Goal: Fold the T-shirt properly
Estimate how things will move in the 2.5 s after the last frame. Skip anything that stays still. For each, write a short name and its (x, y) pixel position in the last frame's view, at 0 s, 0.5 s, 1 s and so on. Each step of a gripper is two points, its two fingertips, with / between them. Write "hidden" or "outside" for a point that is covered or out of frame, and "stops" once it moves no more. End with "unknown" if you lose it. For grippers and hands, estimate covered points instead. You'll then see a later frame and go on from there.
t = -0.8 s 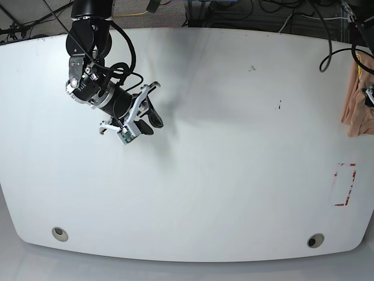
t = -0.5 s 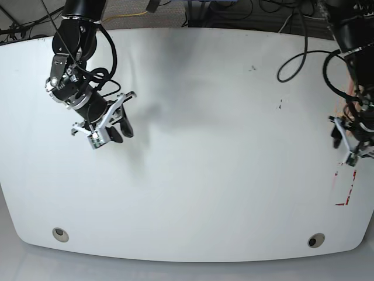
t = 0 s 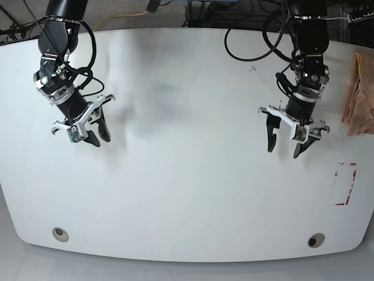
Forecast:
robot's left gripper: (300, 159)/(278, 154) (288, 94)/(266, 88) (285, 32)/(263, 26) outside outside (265, 4)/(254, 3)
robot's right gripper: (106, 142)/(98, 146) (102, 98)/(93, 100) (97, 39)/(90, 40) outside outside outside

